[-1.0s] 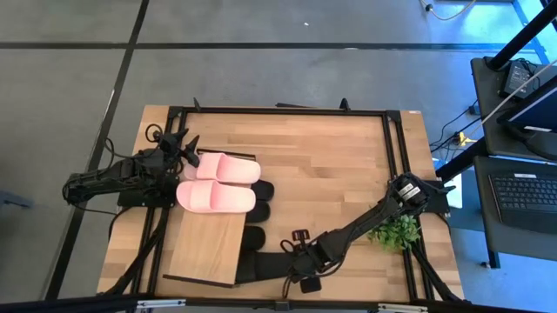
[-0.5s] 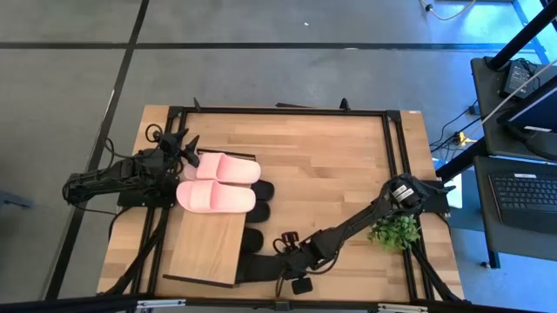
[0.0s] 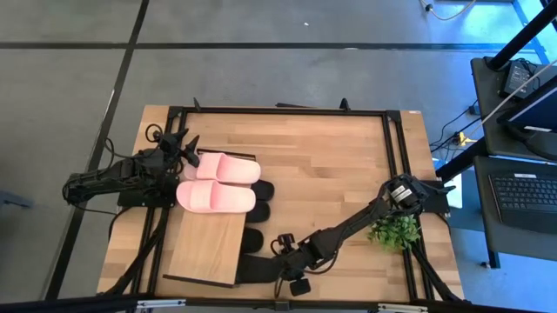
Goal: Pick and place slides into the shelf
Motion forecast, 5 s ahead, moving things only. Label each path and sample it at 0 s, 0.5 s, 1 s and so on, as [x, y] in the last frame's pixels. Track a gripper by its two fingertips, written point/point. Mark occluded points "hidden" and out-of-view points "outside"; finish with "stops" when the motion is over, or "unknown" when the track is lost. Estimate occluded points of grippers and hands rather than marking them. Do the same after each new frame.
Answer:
black slide: [249, 269] [243, 269] [242, 269] [239, 269] [230, 269] stops
robot's left gripper: [189, 131]/[199, 136] [189, 131]/[199, 136] [189, 131]/[199, 136] [189, 131]/[199, 136] [189, 131]/[199, 137] [189, 131]/[199, 136] [189, 131]/[199, 136] [189, 131]/[199, 136] [189, 131]/[198, 136] [188, 127]/[197, 132] [175, 116]/[186, 120]
robot's right gripper: [282, 274]/[280, 265] [274, 274]/[271, 266] [273, 272]/[271, 264] [275, 276]/[273, 268] [268, 278]/[265, 270] [264, 274]/[262, 266] [263, 274]/[261, 266] [277, 259]/[273, 251] [304, 217]/[301, 209] [329, 181]/[327, 172] [342, 173]/[341, 165]

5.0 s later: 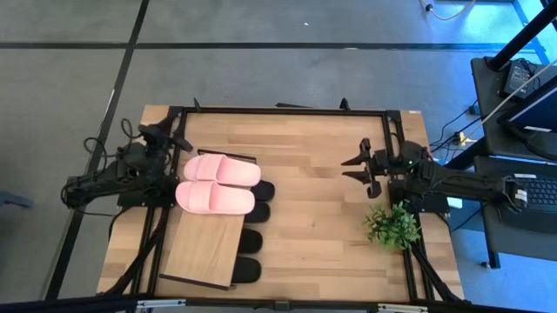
robot's left gripper: [175, 116]/[186, 120] [163, 112]/[174, 112] stops
robot's right gripper: [342, 173]/[341, 165] [344, 164]/[344, 156] [352, 151]/[353, 144] [359, 142]/[362, 135] [366, 134]/[370, 128] stops

